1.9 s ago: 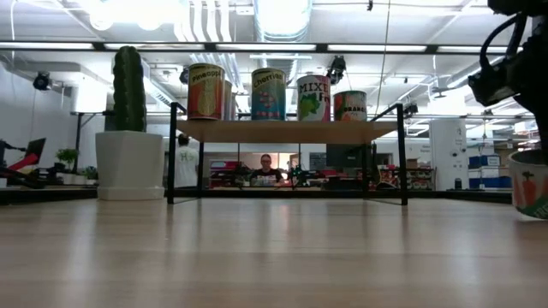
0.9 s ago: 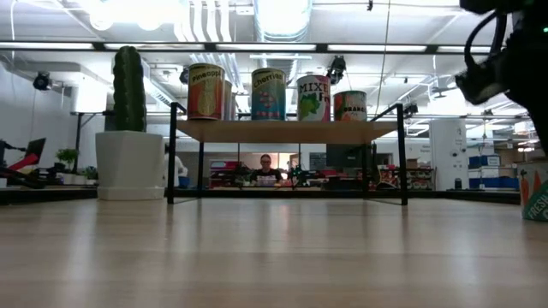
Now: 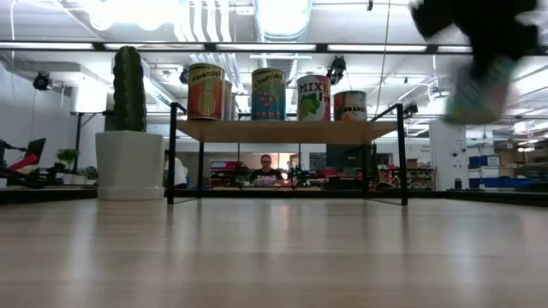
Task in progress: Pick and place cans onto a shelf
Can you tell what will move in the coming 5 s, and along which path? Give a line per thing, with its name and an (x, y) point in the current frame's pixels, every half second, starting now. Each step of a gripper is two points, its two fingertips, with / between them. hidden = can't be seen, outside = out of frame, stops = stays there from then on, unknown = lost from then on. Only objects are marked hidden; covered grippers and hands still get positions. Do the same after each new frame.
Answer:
carrot can: (477, 94) (354, 21) (343, 83) hidden hidden hidden hidden hidden hidden hidden hidden
robot's right gripper: (490, 84)/(500, 100) (353, 20)/(364, 33) (330, 78)/(340, 82) (335, 104)/(344, 107) (333, 112)/(343, 114) (333, 102)/(344, 105) (333, 98)/(339, 100) (334, 115)/(335, 115) stops

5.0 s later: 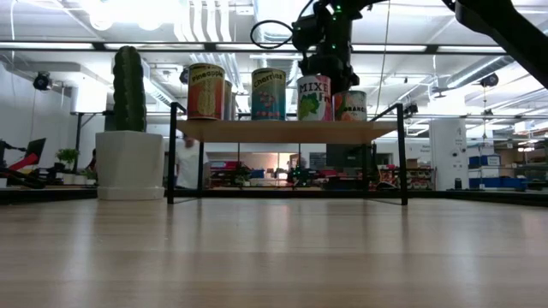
robot's left gripper: outside outside outside outside outside outside outside (14, 47)/(14, 47) outside outside outside
robot's right gripper: (334, 112)/(334, 112) (334, 111)/(334, 111) (337, 113)/(337, 113) (339, 101)/(339, 101) (323, 40)/(323, 40) outside outside outside outside outside outside

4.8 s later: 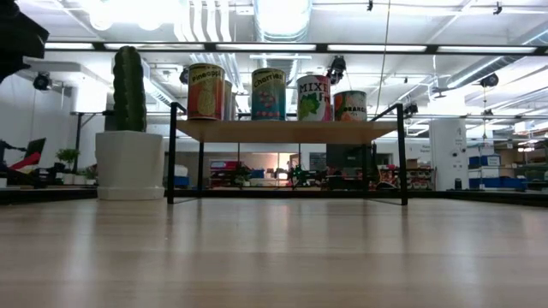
green-labelled can: hidden hidden (146, 24) (208, 10) (256, 28) (263, 78) (264, 99) (260, 105) stops
robot's left gripper: outside outside (3, 82)/(31, 63) outside outside (264, 71)/(273, 68) (267, 94)/(275, 94) (264, 96)/(274, 95) (267, 81)/(272, 81) (266, 88)/(266, 88) (269, 94)/(269, 94)
robot's right gripper: outside outside outside outside outside (363, 7)/(363, 7) (364, 10)/(364, 10) (366, 13)/(365, 13) stops

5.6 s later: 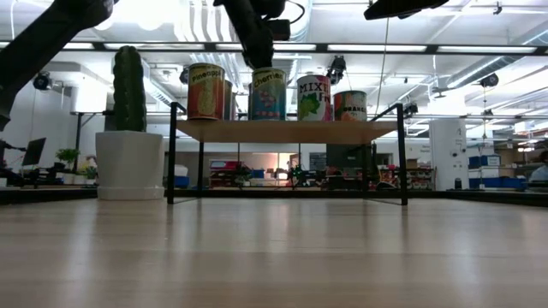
robot's left gripper: (274, 87)/(274, 87) (268, 70)/(268, 70) (244, 79)/(244, 79) (247, 84)/(247, 84) (249, 87)/(249, 87) (267, 64)/(267, 64) outside outside outside outside outside
robot's right gripper: (366, 16)/(366, 16) (366, 16)/(366, 16) (366, 16)/(366, 16) (366, 16)/(366, 16) (367, 17)/(367, 17) (367, 18)/(367, 18) (372, 26)/(372, 26) (361, 13)/(361, 13) outside (268, 34)/(268, 34) (255, 74)/(255, 74)

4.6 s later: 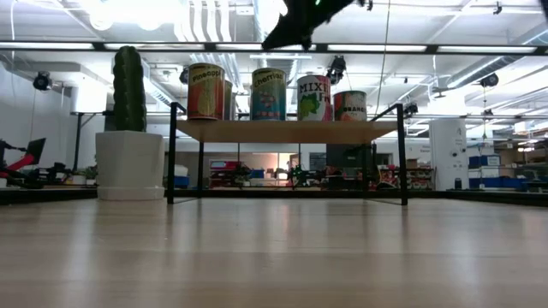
robot's left gripper: outside outside outside outside outside outside outside (120, 3)/(120, 3) (109, 15)/(109, 15) (97, 32)/(97, 32) (100, 52)/(100, 52)
robot's right gripper: (263, 46)/(263, 46) (255, 77)/(255, 77) (262, 90)/(262, 90) (267, 90)/(267, 90) (269, 82)/(269, 82) (279, 29)/(279, 29) (332, 15)/(332, 16) (368, 26)/(368, 26) (379, 35)/(379, 35) (400, 50)/(400, 50) (424, 44)/(424, 44)

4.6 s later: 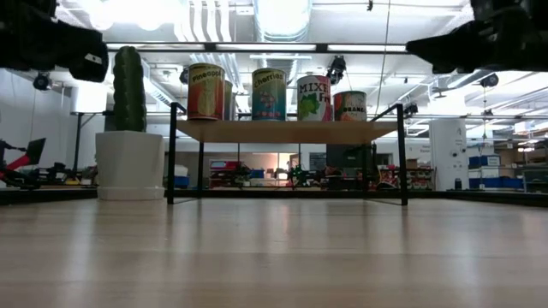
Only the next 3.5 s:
robot's left gripper: (98, 37)/(98, 37) (100, 53)/(100, 53) (104, 60)/(104, 60) stops
robot's right gripper: (405, 47)/(405, 47) (427, 47)/(426, 47) (435, 50)/(435, 50) (432, 59)/(432, 59) stops

